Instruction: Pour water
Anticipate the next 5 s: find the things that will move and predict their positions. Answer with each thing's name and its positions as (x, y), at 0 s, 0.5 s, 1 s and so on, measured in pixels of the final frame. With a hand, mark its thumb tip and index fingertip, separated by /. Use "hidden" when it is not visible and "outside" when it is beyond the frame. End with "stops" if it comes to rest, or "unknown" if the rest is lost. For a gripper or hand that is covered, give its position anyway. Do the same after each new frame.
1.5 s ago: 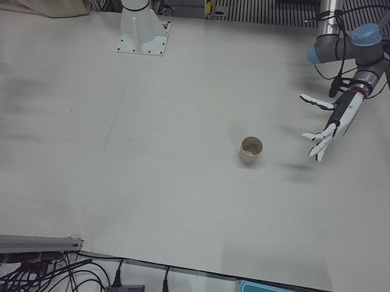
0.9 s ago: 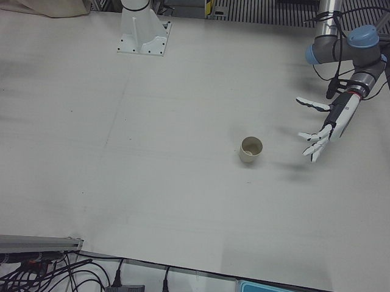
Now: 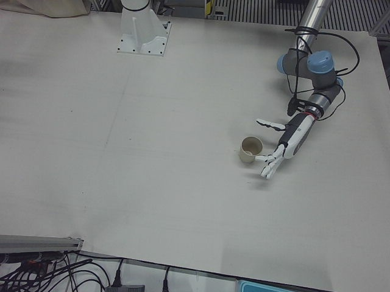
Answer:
beige cup: (250, 150) (250, 150) (250, 150) (250, 150) (250, 149) (249, 149) (247, 148) (244, 145) stops
white five-fingered robot hand: (257, 120)/(255, 158) (252, 124)/(250, 161) (247, 128)/(244, 164) (243, 131)/(239, 168) (240, 133)/(239, 162) (238, 135)/(238, 156) (235, 136)/(237, 151) (232, 135)/(234, 148) stops

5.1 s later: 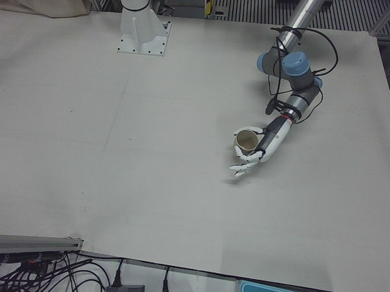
beige cup: (246, 144) (250, 142) (249, 139) (237, 132) (212, 124) (151, 113) (115, 104) (94, 97) (99, 96) (163, 109) (205, 119)
white five-fingered robot hand: (234, 134)/(236, 146) (238, 133)/(240, 145) (236, 129)/(239, 141) (225, 122)/(226, 134) (202, 113)/(200, 125) (146, 99)/(135, 113) (114, 90)/(98, 103) (94, 84)/(78, 95) (99, 83)/(83, 95) (160, 96)/(148, 110) (201, 105)/(192, 120)

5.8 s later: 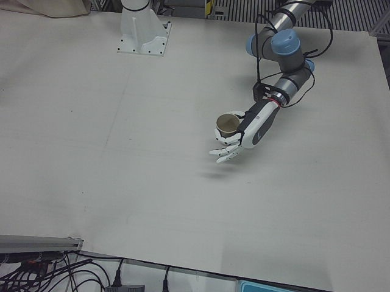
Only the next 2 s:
beige cup: (228, 128) (222, 131) (217, 134) (220, 136) (224, 139)
white five-fingered robot hand: (224, 114)/(216, 130) (218, 116)/(211, 132) (212, 118)/(206, 135) (214, 119)/(208, 146) (216, 120)/(210, 158)

